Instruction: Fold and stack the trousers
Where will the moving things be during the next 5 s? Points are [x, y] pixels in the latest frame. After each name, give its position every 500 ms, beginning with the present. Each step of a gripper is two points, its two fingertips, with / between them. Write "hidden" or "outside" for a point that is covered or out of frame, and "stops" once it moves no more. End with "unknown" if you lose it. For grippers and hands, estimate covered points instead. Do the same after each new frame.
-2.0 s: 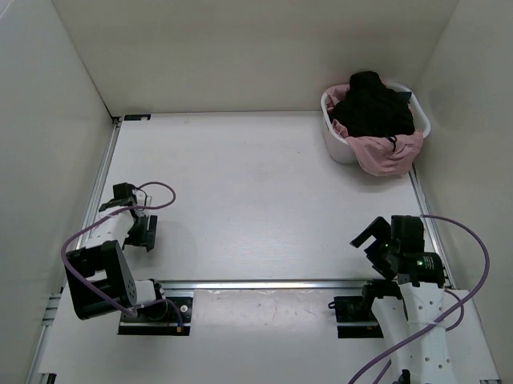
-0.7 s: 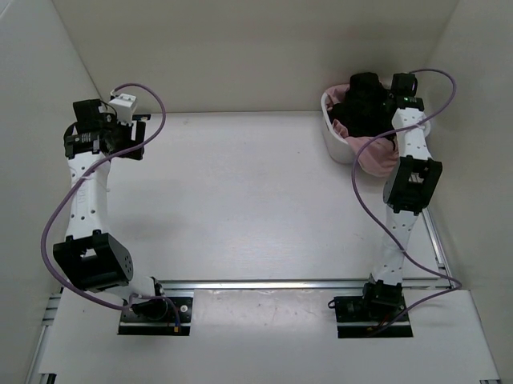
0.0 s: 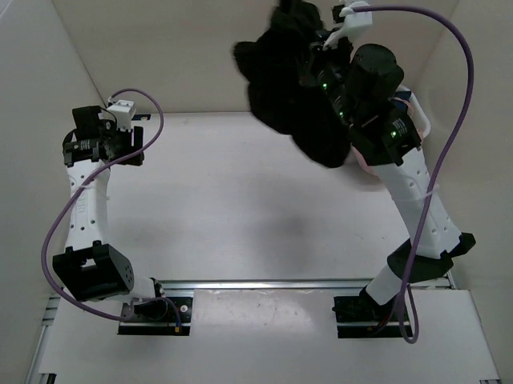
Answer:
black trousers: [297, 83] [250, 102] [261, 156] [266, 183] [248, 166] [235, 152] [261, 176] [283, 186] [257, 165] [231, 145] [242, 153]
robot's left gripper: [123, 153]/[143, 156] [113, 150]/[137, 153] [112, 156]/[137, 159] [117, 167]/[141, 169] [117, 169]/[141, 171] [106, 162]/[131, 165] [157, 171]/[172, 179] [208, 205]/[219, 224] [242, 208]/[242, 208] [157, 110]/[157, 110] [179, 145]/[189, 158]
robot's right gripper: [299, 44]/[300, 44] [251, 92]/[254, 92] [277, 174]/[302, 176] [257, 229]/[275, 212] [258, 220]/[258, 220] [236, 89]/[236, 89] [327, 167]/[327, 167] [344, 192]/[344, 192] [352, 194]/[352, 194] [319, 114]/[319, 114] [348, 152]/[348, 152]

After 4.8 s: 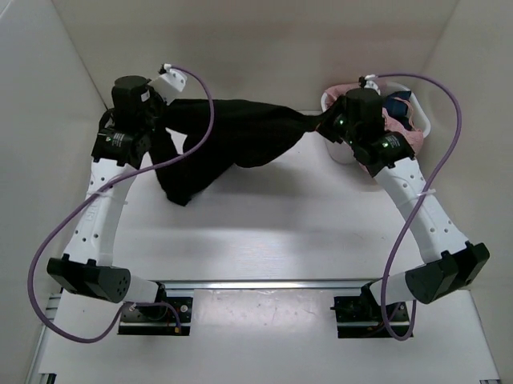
black trousers: [221, 140] [263, 166] [295, 186] [287, 179] [281, 177] [285, 194] [284, 198] [284, 200] [284, 201] [278, 202] [272, 204]
robot's left gripper: [141, 102]/[141, 102] [172, 174]/[183, 185] [169, 201]/[181, 208] [179, 199]/[179, 199] [102, 158]/[102, 158] [105, 236]/[108, 238] [84, 220]/[93, 223] [114, 249]/[126, 251] [124, 262]/[124, 262] [90, 202]/[90, 202] [81, 195]/[81, 195]
robot's right gripper: [314, 120]/[314, 120] [379, 168]/[379, 168] [373, 181]/[373, 182] [376, 182]/[376, 182] [409, 157]/[409, 157] [386, 217]/[386, 217] [389, 222]/[389, 222] [388, 224]/[388, 224] [388, 224]/[388, 224] [401, 192]/[401, 192] [405, 196]/[405, 196]

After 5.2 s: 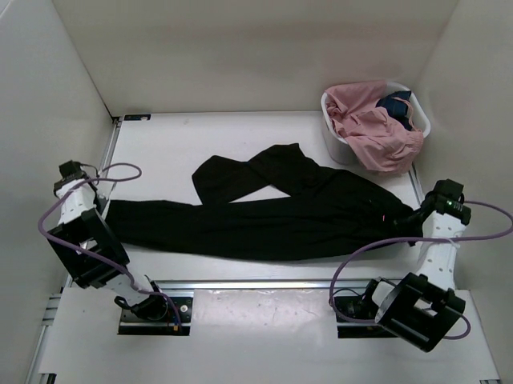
black trousers: [268, 214] [266, 222] [266, 222] [265, 221] [262, 218] [265, 222] [266, 224] [266, 225] [265, 229] stops
robot's left gripper: [89, 231]/[89, 231] [98, 262]/[98, 262] [65, 217]/[82, 220] [110, 214]/[125, 216] [111, 208]/[111, 208] [113, 208]/[113, 208] [116, 215]/[116, 215] [115, 216]/[115, 216] [110, 217]/[110, 217] [107, 217]/[110, 217] [131, 154]/[144, 159]
robot's right gripper: [392, 235]/[392, 235] [385, 263]/[385, 263] [395, 260]/[395, 260] [393, 256]/[393, 256] [396, 251]/[396, 251] [392, 245]/[406, 265] [374, 244]/[385, 264] [369, 266]/[369, 266] [387, 270]/[387, 270] [394, 253]/[405, 277] [400, 211]/[416, 231]

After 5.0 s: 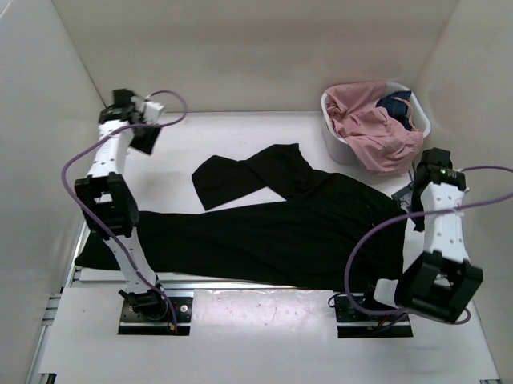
black trousers: [266, 231] [266, 231] [265, 231] [259, 229] [256, 231] [256, 231] [255, 230] [252, 228] [250, 236] [241, 244] [242, 249]
robot's left gripper: [138, 149]/[151, 154] [196, 159]/[207, 167] [204, 173]/[204, 173] [154, 120]/[154, 120] [139, 218]/[148, 227] [131, 150]/[147, 160] [144, 177]/[144, 178] [113, 141]/[113, 141] [106, 180]/[106, 180] [79, 221]/[79, 221] [81, 241]/[81, 241]
robot's right gripper: [400, 209]/[417, 229] [391, 203]/[405, 221] [394, 209]/[396, 211] [394, 207]/[394, 207] [387, 204]/[387, 204] [387, 206]/[387, 206] [387, 208]/[387, 208] [400, 183]/[400, 183] [393, 205]/[393, 205] [387, 251]/[387, 251] [398, 256]/[398, 256]

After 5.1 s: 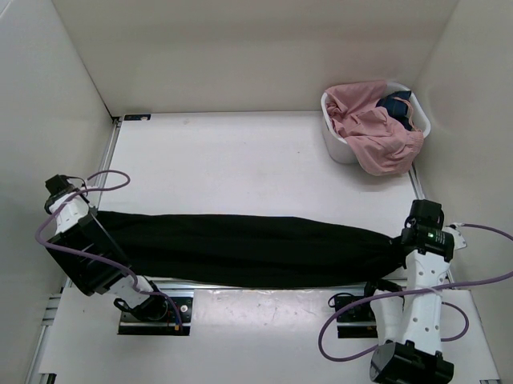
black trousers: [242, 250] [242, 251] [242, 251] [243, 252] [247, 244] [253, 226] stops
robot's left gripper: [81, 240]/[81, 240] [78, 258]/[87, 259] [55, 233]/[71, 236] [103, 260]/[116, 263] [110, 236]/[122, 239] [108, 209]/[122, 212] [96, 222]/[110, 224] [106, 224]/[106, 224] [103, 219]/[111, 219] [110, 225]/[110, 225] [101, 215]/[105, 215]
robot's right gripper: [399, 256]/[399, 256] [396, 255]/[405, 280] [383, 221]/[389, 227] [360, 257]/[360, 257] [367, 248]/[367, 248] [372, 222]/[372, 222] [375, 221]/[375, 221] [379, 222]/[379, 222] stops

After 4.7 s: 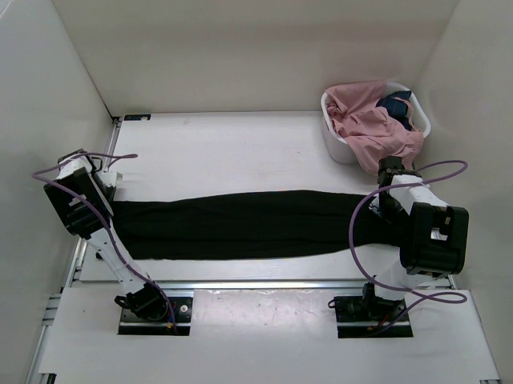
robot's left gripper: [109, 224]/[109, 224] [102, 217]/[105, 217] [103, 207]/[103, 207] [96, 202]/[107, 202] [104, 223]/[116, 224] [109, 246]/[109, 246] [85, 213]/[98, 212] [105, 225]/[105, 225] [92, 234]/[92, 234] [90, 261]/[102, 260] [87, 235]/[101, 235]
robot's right gripper: [380, 222]/[380, 222] [380, 222]/[380, 222] [380, 224]/[380, 224] [380, 223]/[382, 224] [381, 209]/[385, 212] [373, 230]/[377, 233] [373, 230]/[377, 234] [373, 230]/[378, 233] [374, 230]/[379, 234] [373, 233]/[383, 240] [380, 225]/[402, 246]

